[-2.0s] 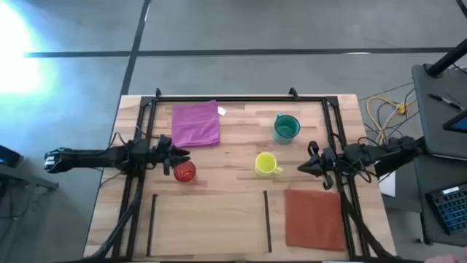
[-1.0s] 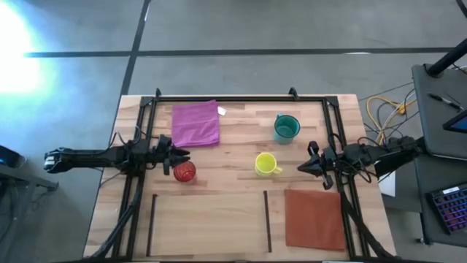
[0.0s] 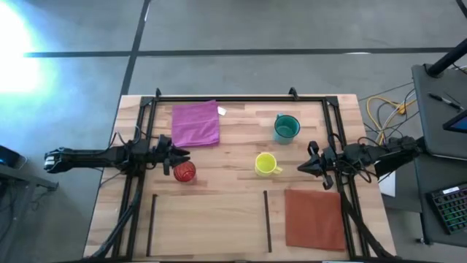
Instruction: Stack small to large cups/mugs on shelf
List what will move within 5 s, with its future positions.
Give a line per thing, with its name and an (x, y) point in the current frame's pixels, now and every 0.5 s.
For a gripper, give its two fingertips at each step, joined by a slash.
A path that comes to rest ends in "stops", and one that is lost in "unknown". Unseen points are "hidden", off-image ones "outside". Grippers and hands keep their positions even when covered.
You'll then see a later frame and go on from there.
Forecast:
robot's right gripper: (298, 169)/(297, 169) (298, 169)/(297, 169) (298, 169)/(297, 169) (298, 169)/(297, 169) (298, 169)/(298, 169) (302, 151)/(302, 151) (311, 137)/(311, 137) (310, 133)/(310, 133) (305, 142)/(305, 141) (294, 145)/(298, 138) (271, 157)/(278, 152)

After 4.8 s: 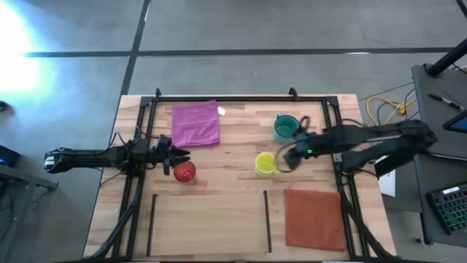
yellow mug: (266, 165) (266, 165) (266, 165) (266, 160) (252, 163) (244, 173) (245, 195) (245, 212) (244, 218) (244, 220) (248, 222)
robot's left gripper: (190, 154)/(190, 158) (190, 154)/(190, 158) (190, 154)/(190, 158) (190, 154)/(190, 158) (190, 154)/(190, 158) (190, 154)/(190, 158) (190, 154)/(190, 158) (190, 152)/(190, 155) (189, 144)/(188, 148) (191, 144)/(190, 151) (203, 143)/(202, 151)
robot's right gripper: (281, 156)/(288, 151) (268, 159)/(275, 153) (269, 157)/(272, 155) (270, 151)/(270, 151) (258, 144)/(258, 144) (249, 164)/(250, 164) (256, 190)/(256, 190) (258, 208)/(258, 208) (256, 213)/(257, 213) (253, 215)/(257, 215) (254, 225)/(262, 224)

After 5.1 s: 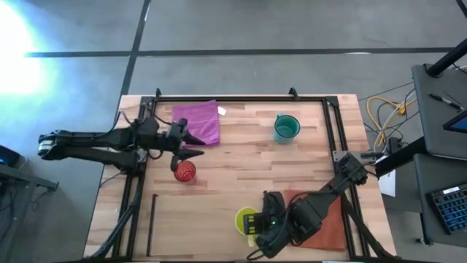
teal mug: (286, 129) (286, 129) (286, 129) (286, 129) (286, 129) (287, 129) (278, 140) (238, 157) (206, 187) (204, 212) (209, 201)
robot's left gripper: (206, 144)/(205, 151) (213, 144)/(213, 151) (215, 153)/(213, 160) (208, 150)/(206, 157) (203, 146)/(202, 152) (201, 145)/(200, 151) (197, 145)/(196, 151) (194, 146)/(193, 152) (189, 141)/(188, 147) (194, 150)/(191, 155) (192, 154)/(189, 157)
robot's right gripper: (254, 221)/(262, 221) (257, 196)/(264, 195) (278, 142)/(285, 141) (277, 132)/(287, 130) (269, 128)/(278, 126) (275, 135)/(278, 134) (266, 143)/(267, 143) (236, 148)/(236, 147) (207, 195)/(207, 195) (210, 222)/(210, 221) (216, 211)/(216, 210)

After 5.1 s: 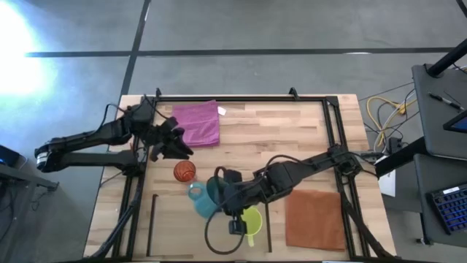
teal mug: (211, 197) (211, 202) (212, 206) (212, 210) (212, 212) stops
robot's left gripper: (192, 153)/(188, 157) (193, 160)/(189, 162) (200, 160)/(196, 162) (204, 187)/(201, 188) (213, 195)/(209, 197) (217, 186)/(213, 189) (216, 167)/(215, 172) (217, 184)/(216, 190) (217, 190)/(215, 195) stops
robot's right gripper: (218, 211)/(218, 210) (222, 212)/(222, 211) (225, 221)/(224, 220) (224, 221)/(223, 220) (224, 222)/(223, 220) (225, 221)/(224, 220) (225, 221)/(224, 220) (225, 220)/(224, 219) (225, 220)/(224, 218) (225, 221)/(221, 214) (223, 225)/(219, 216)

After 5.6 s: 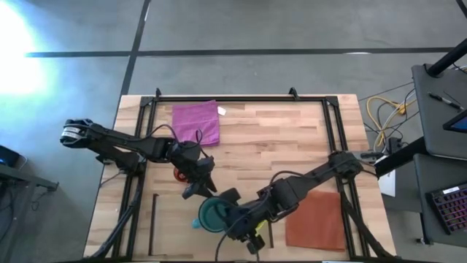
teal mug: (213, 216) (214, 220) (215, 224) (215, 224) (215, 224) (215, 224) (216, 225) (217, 226) stops
robot's left gripper: (217, 191)/(214, 197) (215, 196)/(213, 202) (212, 199)/(210, 206) (198, 195)/(196, 202) (196, 208)/(194, 214) (196, 219)/(195, 225) (202, 223)/(201, 229) (204, 226)/(203, 232) (203, 225)/(201, 232) (200, 225)/(199, 232) (199, 220)/(198, 227)
robot's right gripper: (229, 235)/(223, 225) (225, 221)/(225, 210) (227, 208)/(229, 198) (236, 208)/(238, 203) (233, 200)/(235, 195) (231, 207)/(233, 201) (227, 205)/(229, 198) (227, 206)/(229, 198) (226, 209)/(228, 201) (224, 198)/(226, 191) (240, 231)/(241, 225)

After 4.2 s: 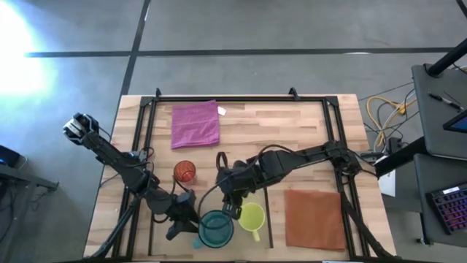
robot's left gripper: (203, 225)/(201, 232) (200, 224)/(198, 231) (199, 220)/(198, 227) (200, 220)/(198, 227) (200, 220)/(198, 227) (201, 219)/(199, 226) (203, 214)/(202, 221) (204, 211)/(204, 218) (206, 210)/(205, 217) (207, 204)/(207, 210) (199, 213)/(199, 218)
robot's right gripper: (224, 202)/(225, 195) (229, 203)/(230, 196) (243, 240)/(244, 235) (230, 254)/(232, 252) (226, 250)/(227, 249) (230, 207)/(233, 200) (228, 217)/(229, 209) (225, 218)/(225, 210) (223, 216)/(223, 209) (223, 210)/(222, 206) (215, 210)/(214, 205)

